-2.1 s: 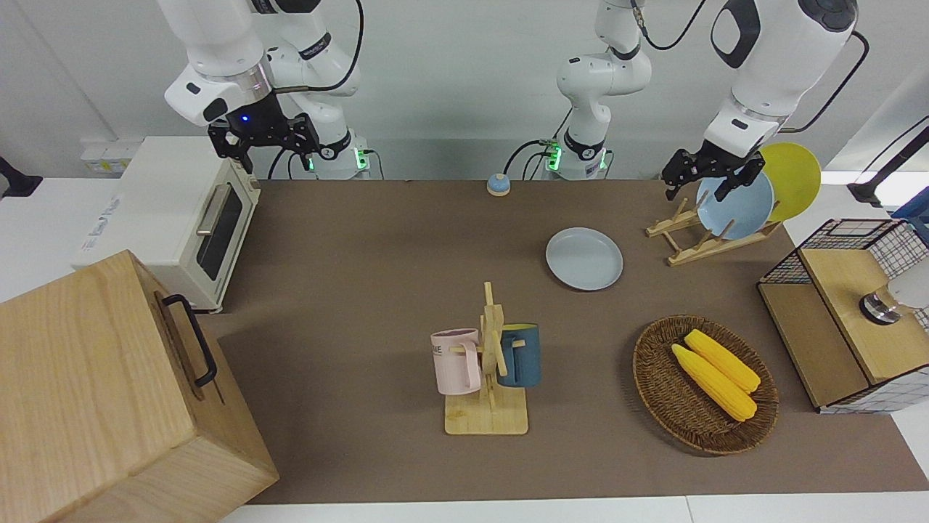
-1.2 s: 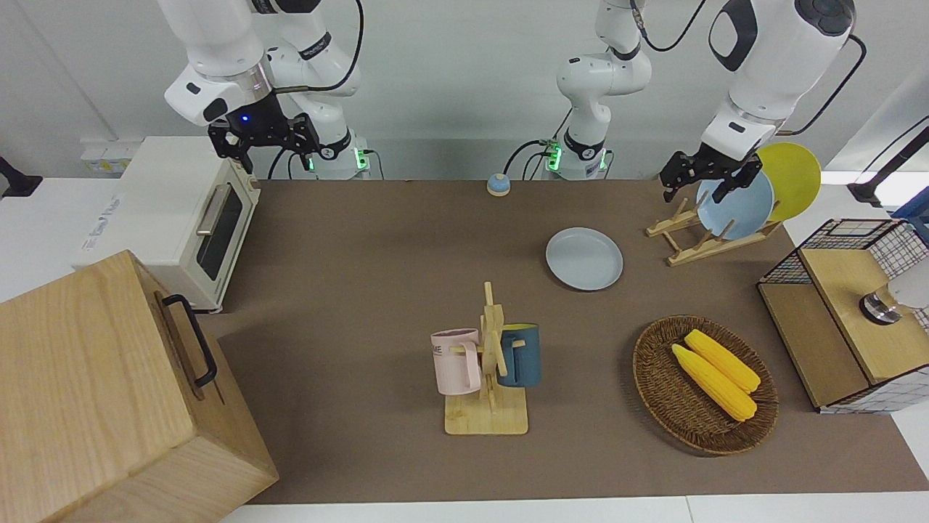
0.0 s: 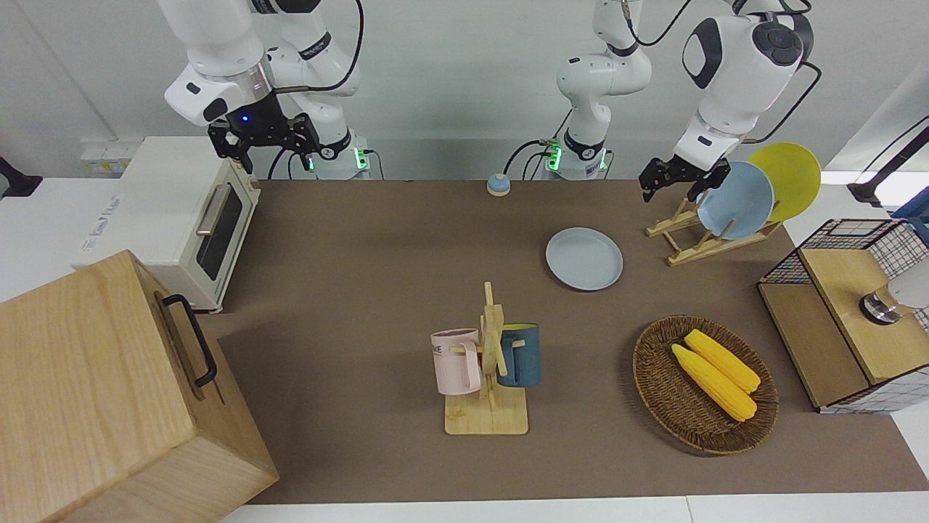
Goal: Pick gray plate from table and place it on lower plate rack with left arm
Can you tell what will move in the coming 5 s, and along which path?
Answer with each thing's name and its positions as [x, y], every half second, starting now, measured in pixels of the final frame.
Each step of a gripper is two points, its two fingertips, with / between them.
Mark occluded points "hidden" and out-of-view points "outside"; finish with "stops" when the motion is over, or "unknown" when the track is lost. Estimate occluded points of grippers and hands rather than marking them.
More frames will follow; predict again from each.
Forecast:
gray plate: [585, 259] [585, 259] [585, 259] [585, 259] [585, 259] [586, 257] [586, 256] [589, 253] [597, 241] [606, 219] [613, 212]
robot's left gripper: [648, 199]/[689, 198] [635, 218]/[673, 217] [621, 236]/[657, 234] [610, 242]/[644, 241] [606, 249]/[639, 248] [610, 252]/[627, 251] [618, 253]/[619, 253] [622, 252]/[623, 252] [636, 232]/[638, 232] [649, 210]/[650, 210] [654, 205]/[655, 205]

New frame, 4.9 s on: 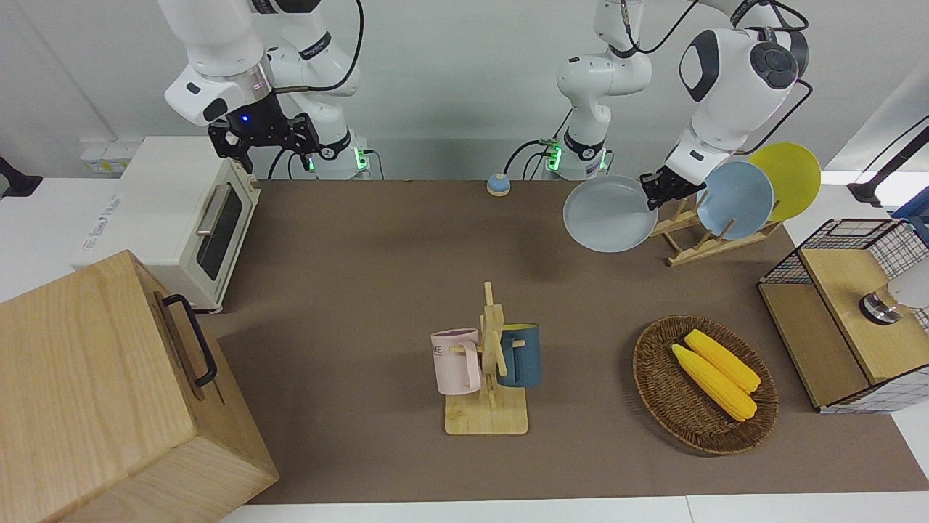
gray plate: [610, 214] [638, 205] [672, 196] [687, 191] [705, 197] [701, 202] [690, 208] [686, 215] [689, 219] stops
robot's left gripper: [652, 206]/[653, 206] [683, 193]/[684, 193] [714, 177]/[715, 177] [725, 167]/[726, 167] [743, 169]/[744, 169] [734, 174]/[735, 174] [715, 187]/[716, 187] [710, 194]/[717, 190] [693, 204]/[727, 185] [688, 203]/[727, 185] [674, 198]/[716, 182]

